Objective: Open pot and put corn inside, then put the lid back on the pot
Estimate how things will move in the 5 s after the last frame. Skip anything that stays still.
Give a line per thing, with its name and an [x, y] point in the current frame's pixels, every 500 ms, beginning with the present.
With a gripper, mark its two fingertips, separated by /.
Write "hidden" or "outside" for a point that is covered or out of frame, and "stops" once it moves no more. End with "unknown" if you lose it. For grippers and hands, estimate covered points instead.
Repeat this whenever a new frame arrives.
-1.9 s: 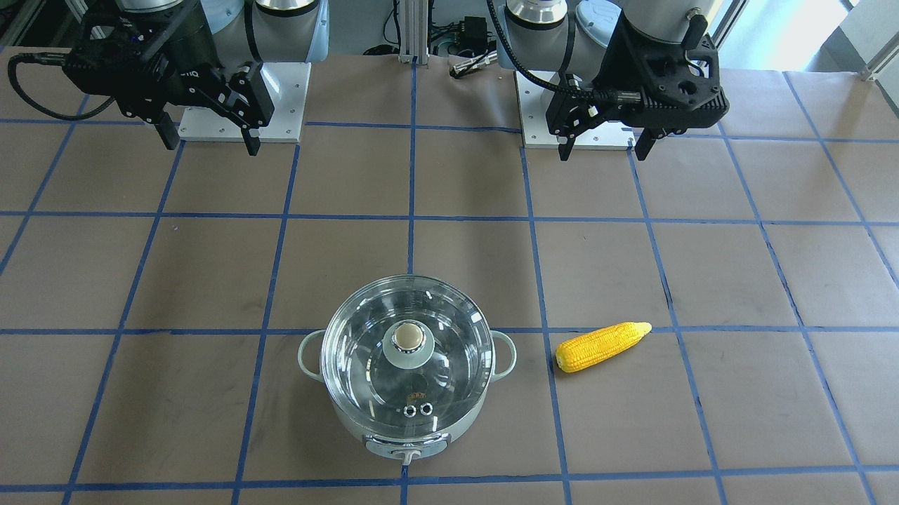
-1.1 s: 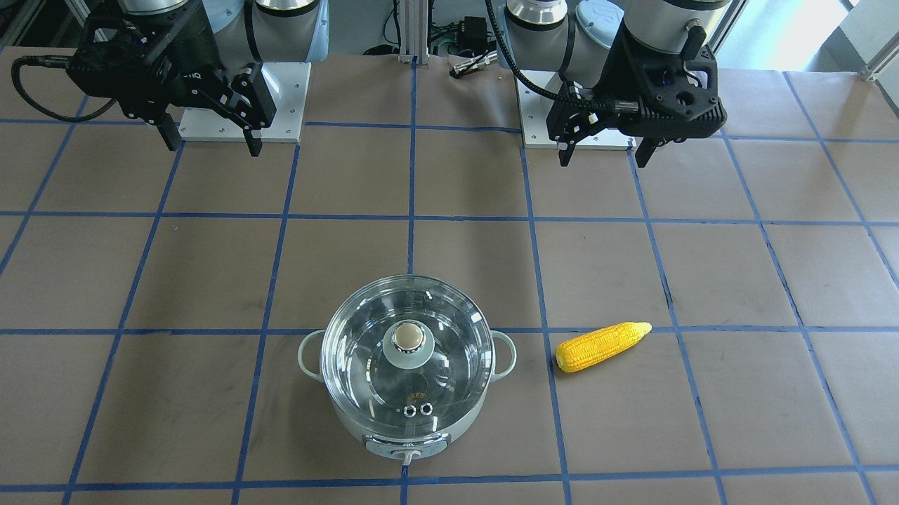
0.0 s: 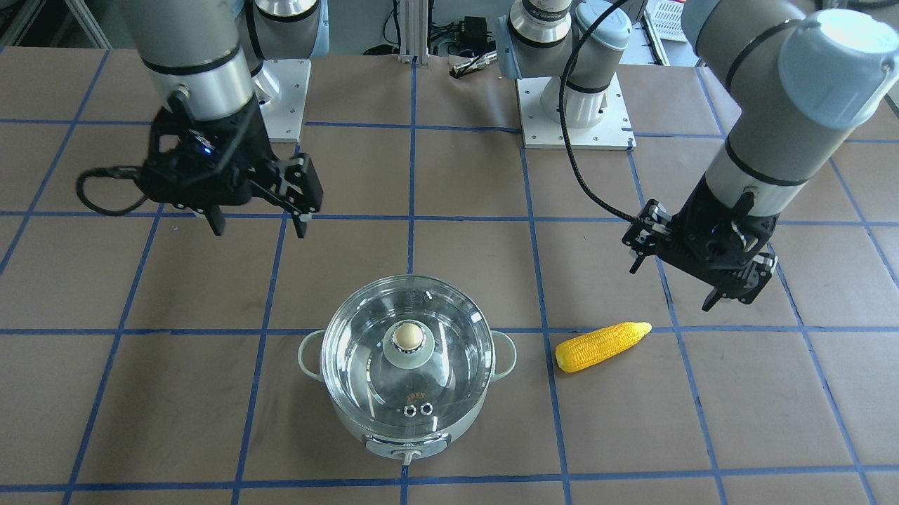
glass pot lid: [407, 352] [407, 352] [407, 352] [394, 340] [351, 301] [308, 262] [272, 227] [239, 193] stops
yellow corn cob: [601, 346] [601, 346] [601, 346] [601, 346] [601, 346] [601, 346] [604, 348] [608, 351] [629, 330] [618, 329] [584, 337]
robot's left gripper: [704, 294]/[636, 264] [670, 340]/[624, 294] [664, 376]/[627, 330] [635, 374]/[603, 329] [624, 368]/[596, 325] [618, 366]/[591, 325] [613, 363]/[592, 330] [613, 357]/[600, 338] [640, 335]/[628, 321] [651, 324]/[634, 310] [598, 329]/[577, 321]
robot's right gripper: [298, 233]/[223, 230] [428, 326]/[361, 317] [441, 353]/[377, 347] [432, 354]/[389, 350] [426, 350]/[393, 347] [360, 288]/[322, 286] [258, 191]/[218, 190] [251, 182]/[211, 181] stops

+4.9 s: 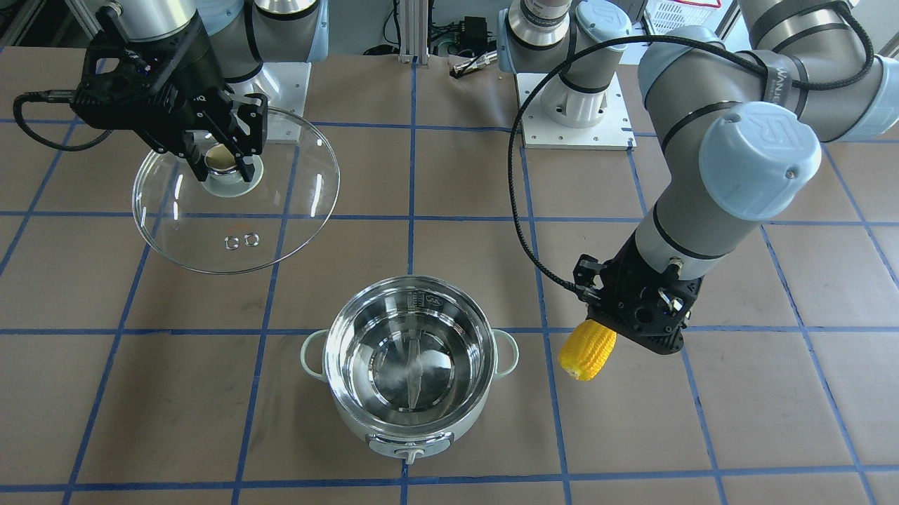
glass pot lid: [236, 191] [236, 191] [236, 191] [236, 191] [236, 191] [236, 191] [235, 191] [234, 191] [234, 194] [248, 216] [296, 265]
yellow corn cob: [601, 334] [533, 345] [468, 354] [419, 361] [410, 364] [407, 374] stops
robot's left gripper: [616, 328]/[595, 318] [539, 329]/[517, 326] [474, 333]/[453, 332] [433, 348]/[412, 346] [427, 350]/[407, 349] [424, 360]/[404, 358] [423, 366]/[402, 365] [422, 376]/[382, 372] [433, 371]/[372, 365] [450, 335]/[385, 325] [528, 313]/[461, 301]
robot's right gripper: [250, 182]/[210, 181] [249, 182]/[209, 181] [249, 182]/[209, 181] [249, 182]/[209, 181] [249, 182]/[209, 181] [249, 182]/[209, 181] [249, 182]/[209, 181] [248, 182]/[208, 181] [247, 182]/[207, 181] [254, 210]/[214, 208] [286, 257]/[246, 255]

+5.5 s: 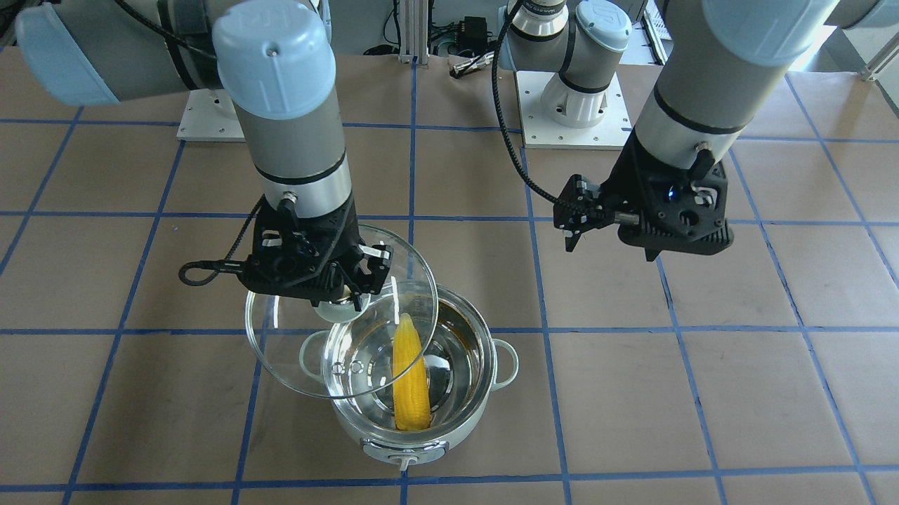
glass pot lid: [341, 311] [368, 326] [396, 340] [407, 347] [408, 350] stops
robot's left gripper: [642, 257]/[569, 249] [680, 182]/[604, 179] [680, 185]/[604, 182] [665, 203]/[592, 202] [659, 211]/[587, 212] [655, 203]/[583, 203] [656, 202]/[584, 202] [657, 203]/[585, 202] [656, 208]/[584, 207] stops
robot's right gripper: [361, 309]/[324, 305] [405, 340]/[370, 335] [420, 344]/[386, 338] [423, 349]/[389, 343] [423, 350]/[389, 344] [423, 352]/[390, 346] [425, 357]/[392, 352] stops

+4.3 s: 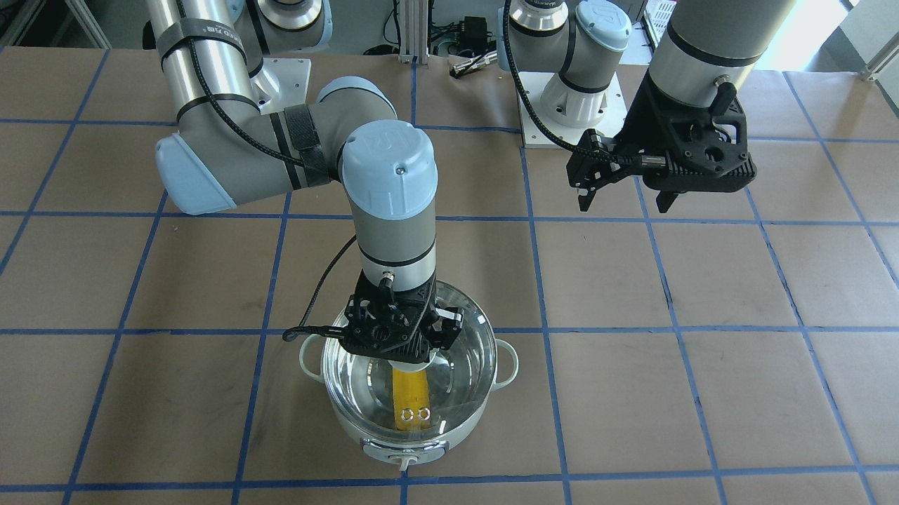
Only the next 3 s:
robot's right gripper: [425, 359]/[392, 353] [425, 358]/[392, 353] [430, 361]/[388, 354] [440, 356]/[376, 348] [389, 298]/[319, 289] [284, 193]/[209, 184] [286, 167]/[213, 160]

